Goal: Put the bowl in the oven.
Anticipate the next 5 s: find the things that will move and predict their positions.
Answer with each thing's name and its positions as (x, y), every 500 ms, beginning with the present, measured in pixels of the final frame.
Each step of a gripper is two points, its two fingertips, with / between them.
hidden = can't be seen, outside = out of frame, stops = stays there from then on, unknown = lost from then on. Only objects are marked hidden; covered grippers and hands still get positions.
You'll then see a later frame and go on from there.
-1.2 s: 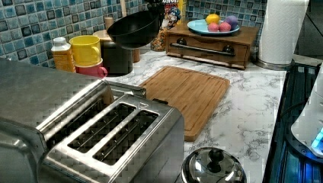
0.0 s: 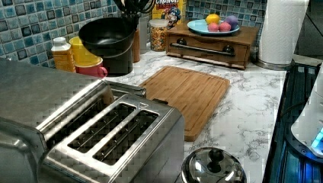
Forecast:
black bowl: (106, 37) (97, 70) (88, 81) (81, 85) hidden hidden hidden hidden hidden hidden hidden
black robot gripper: (130, 32)/(134, 33) (118, 66)/(122, 67) (106, 79)/(111, 80) (95, 84)/(99, 85) (81, 89)/(85, 90) (71, 94)/(75, 95) (62, 95)/(74, 97) (54, 91)/(78, 95) (54, 76)/(76, 79) (52, 65)/(72, 70) (51, 63)/(70, 68)

